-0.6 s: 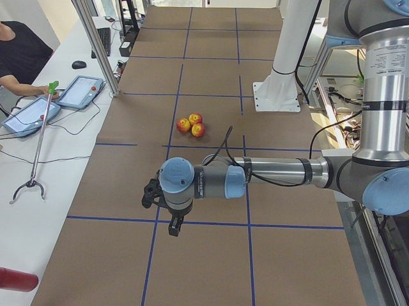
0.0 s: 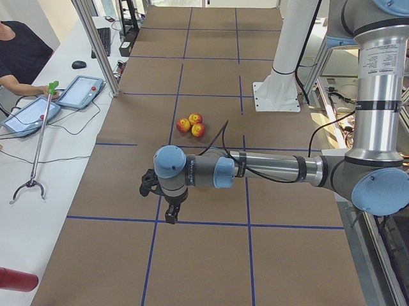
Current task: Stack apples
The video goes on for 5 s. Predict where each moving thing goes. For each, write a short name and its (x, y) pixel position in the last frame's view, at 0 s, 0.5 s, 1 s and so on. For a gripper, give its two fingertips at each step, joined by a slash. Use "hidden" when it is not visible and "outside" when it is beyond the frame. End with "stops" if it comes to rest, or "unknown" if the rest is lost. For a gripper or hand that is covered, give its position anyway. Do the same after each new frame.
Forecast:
red-yellow apple: hidden hidden (194, 175) (194, 175) (194, 175) (194, 175) (196, 165) (194, 141) (191, 117) stops
black robot gripper: (170, 222)/(173, 208) (175, 202)/(177, 189) (180, 183)/(182, 170) (184, 183)/(185, 170) (188, 183)/(189, 170) (191, 183)/(193, 170) (193, 172)/(195, 160) (192, 148)/(193, 137) (189, 123)/(190, 113) stops

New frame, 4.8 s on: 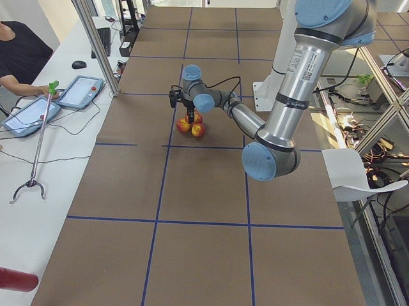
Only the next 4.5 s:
black robot gripper: (191, 122)/(192, 113) (188, 124)/(189, 114) (185, 125)/(187, 114) (182, 126)/(184, 115) (179, 158)/(181, 146) (180, 187)/(182, 174) (182, 214)/(184, 199) (185, 240)/(186, 225) (188, 239)/(190, 224) (191, 238)/(192, 222)

